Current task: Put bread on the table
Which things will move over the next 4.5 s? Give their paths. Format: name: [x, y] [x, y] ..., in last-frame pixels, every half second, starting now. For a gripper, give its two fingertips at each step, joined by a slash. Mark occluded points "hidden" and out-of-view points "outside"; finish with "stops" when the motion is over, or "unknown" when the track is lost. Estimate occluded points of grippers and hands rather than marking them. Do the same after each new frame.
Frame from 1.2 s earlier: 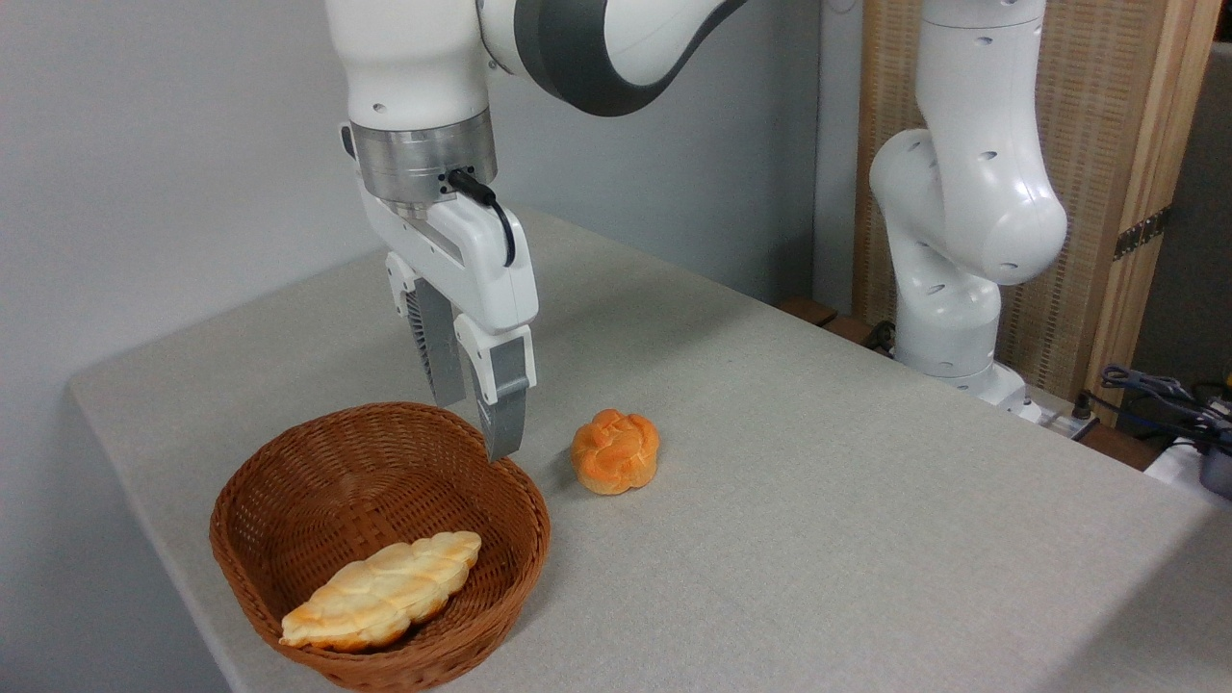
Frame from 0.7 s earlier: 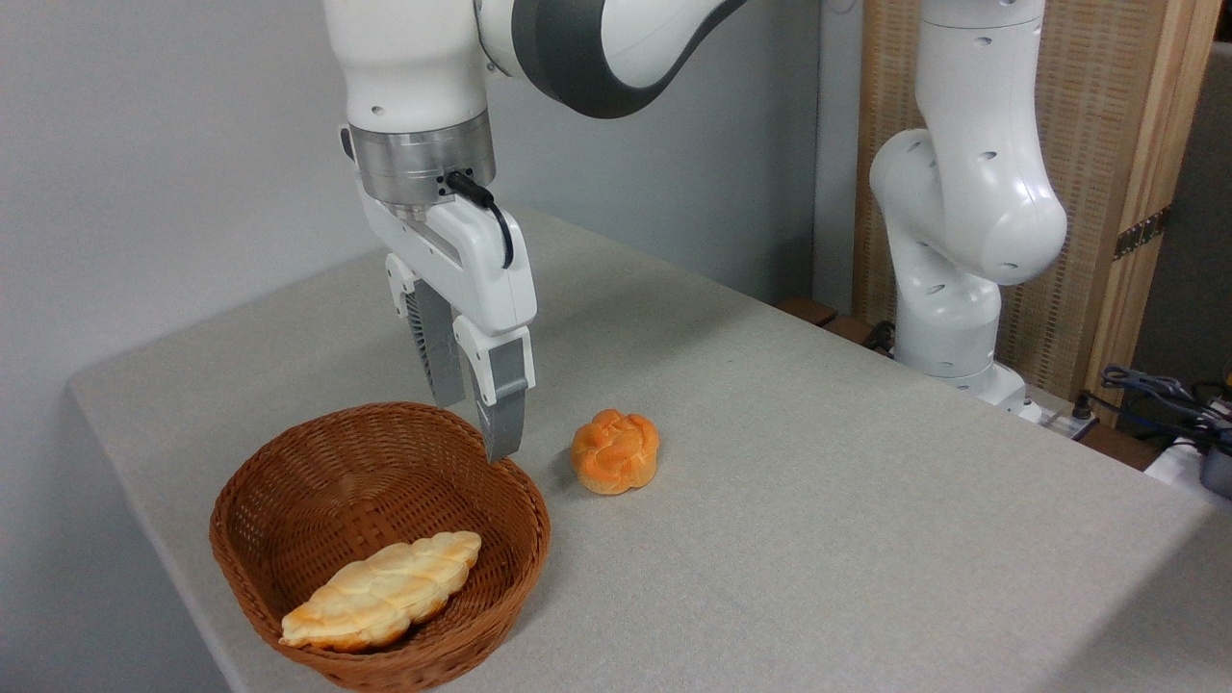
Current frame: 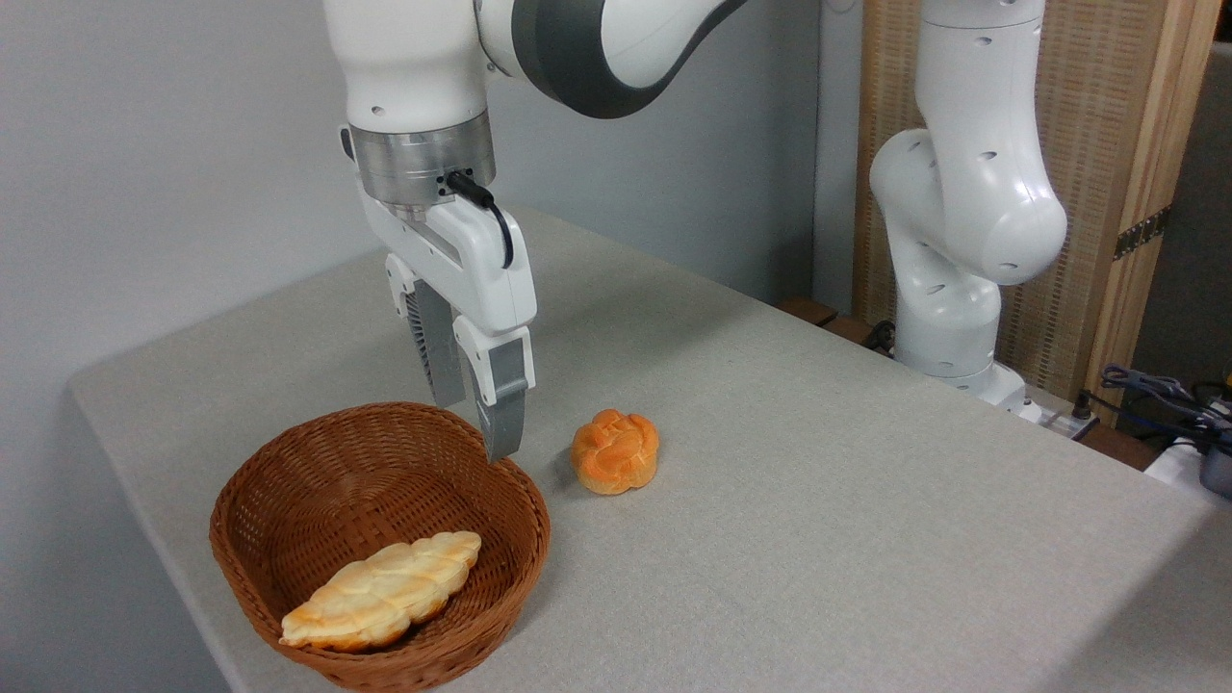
long braided bread: [381, 591] [381, 591] [381, 591] [379, 593] [375, 596] [372, 598] [370, 583] [368, 564] [388, 532] [479, 464]
robot gripper: [447, 402]/[502, 454] [424, 412]/[478, 465] [396, 483]/[449, 540] [393, 519]/[442, 574] [397, 542]/[442, 593] [400, 565]/[441, 612] [396, 553]/[432, 593] [391, 531]/[421, 564] [409, 497]/[434, 523] [495, 429]/[522, 450]

